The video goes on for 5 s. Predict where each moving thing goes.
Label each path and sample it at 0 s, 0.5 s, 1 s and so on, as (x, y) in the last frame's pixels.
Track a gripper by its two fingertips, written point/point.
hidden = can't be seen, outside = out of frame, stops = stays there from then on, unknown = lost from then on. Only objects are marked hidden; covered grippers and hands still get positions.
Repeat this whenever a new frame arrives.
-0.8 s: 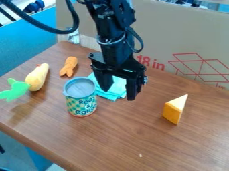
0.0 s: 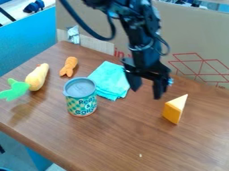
yellow cheese wedge: (175, 109) (176, 109) (177, 110) (174, 111) (154, 96) (122, 104) (112, 123) (122, 146) (132, 154) (134, 157) (135, 158)
black robot gripper: (135, 91)/(157, 99) (153, 100)/(174, 110) (170, 109)/(192, 121) (171, 112)/(184, 120) (152, 99)/(165, 105) (121, 107)/(132, 114) (111, 128)/(121, 136) (122, 151)/(132, 160) (132, 160)/(142, 169) (130, 136)/(145, 150) (129, 122)/(148, 138)

